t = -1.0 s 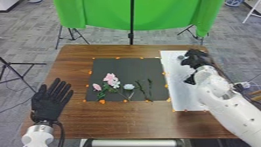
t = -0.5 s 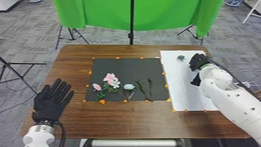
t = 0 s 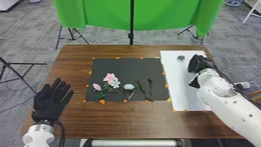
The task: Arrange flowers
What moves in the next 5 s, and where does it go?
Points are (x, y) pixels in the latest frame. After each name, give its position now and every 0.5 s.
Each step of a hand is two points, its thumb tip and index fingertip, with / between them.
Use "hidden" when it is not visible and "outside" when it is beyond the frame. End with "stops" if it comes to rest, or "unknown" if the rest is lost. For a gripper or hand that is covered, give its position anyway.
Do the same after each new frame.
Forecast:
light teal flower head: hidden hidden (141, 80) (142, 83) (144, 84) stops
left robot hand: (72, 91)/(69, 85) (72, 92)/(69, 86) (71, 91)/(68, 85) (71, 90)/(67, 84) (71, 90)/(68, 84) (71, 90)/(68, 84) (73, 90)/(69, 83) (74, 88)/(71, 82) (76, 87)/(73, 80) (75, 87)/(73, 80) (73, 87)/(70, 81)
right robot hand: (189, 71)/(189, 67) (144, 75)/(143, 71) (138, 79)/(136, 75) (139, 83)/(137, 79) (142, 80)/(141, 73) (155, 69)/(155, 61) (177, 62)/(177, 52) (169, 66)/(169, 60) (159, 74)/(157, 70) (154, 83)/(153, 78) (157, 74)/(157, 67)

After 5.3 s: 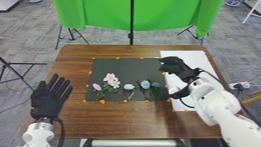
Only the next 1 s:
left robot hand: (72, 87)/(69, 81) (64, 81)/(61, 74) (62, 80)/(59, 73)
right robot hand: (159, 69)/(159, 60) (184, 71)/(185, 64) (192, 76)/(195, 69)

